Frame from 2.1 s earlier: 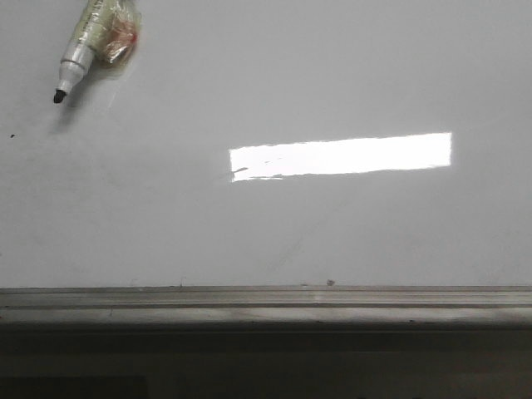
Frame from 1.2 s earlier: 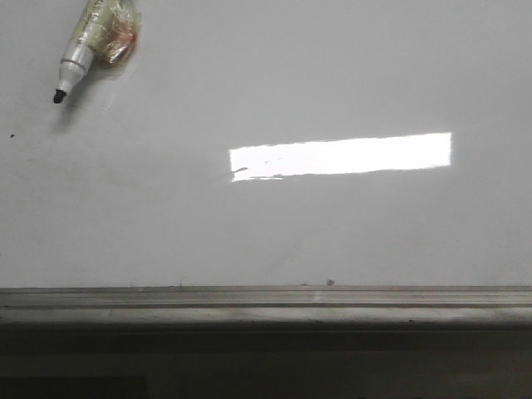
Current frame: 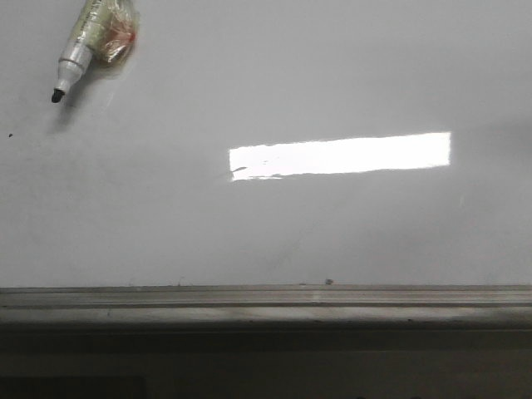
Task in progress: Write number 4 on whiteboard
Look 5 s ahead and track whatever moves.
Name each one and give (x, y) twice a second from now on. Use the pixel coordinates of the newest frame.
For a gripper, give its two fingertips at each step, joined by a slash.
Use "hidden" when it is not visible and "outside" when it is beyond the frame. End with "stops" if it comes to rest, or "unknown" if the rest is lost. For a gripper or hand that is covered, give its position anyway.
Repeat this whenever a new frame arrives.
marker with taped red magnet: (96, 36) (97, 37) (97, 37) (105, 36) (196, 46) (272, 38) (297, 10) (308, 12) (309, 12) (306, 12) (302, 13)
left gripper: outside outside (114, 26)/(65, 38) (113, 40)/(86, 39) (189, 64)/(167, 54) (263, 64)/(240, 49) (302, 24)/(276, 12) (316, 25)/(290, 12) (319, 26)/(292, 12) outside outside

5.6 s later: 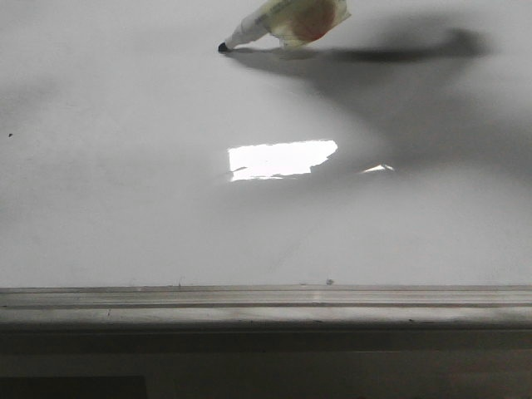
marker with taped red magnet: (298, 13) (309, 24) (347, 11) (324, 6) (305, 13) (271, 2) (249, 2) (244, 3) (238, 3) (170, 12) (86, 24)

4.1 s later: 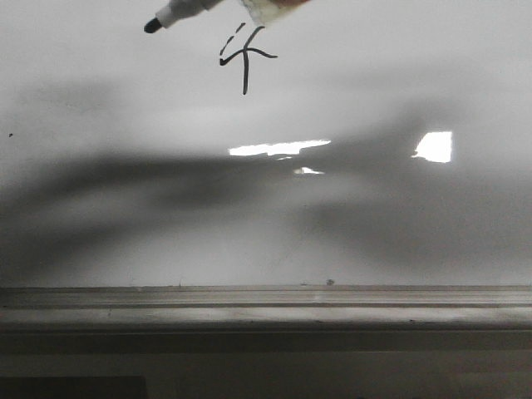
marker with taped red magnet: (236, 3) (153, 15) (70, 27) (78, 27) (76, 35) stops
left gripper: outside outside (87, 22)/(55, 23) (96, 20)/(56, 22) (119, 3)/(27, 13) outside outside outside outside outside outside

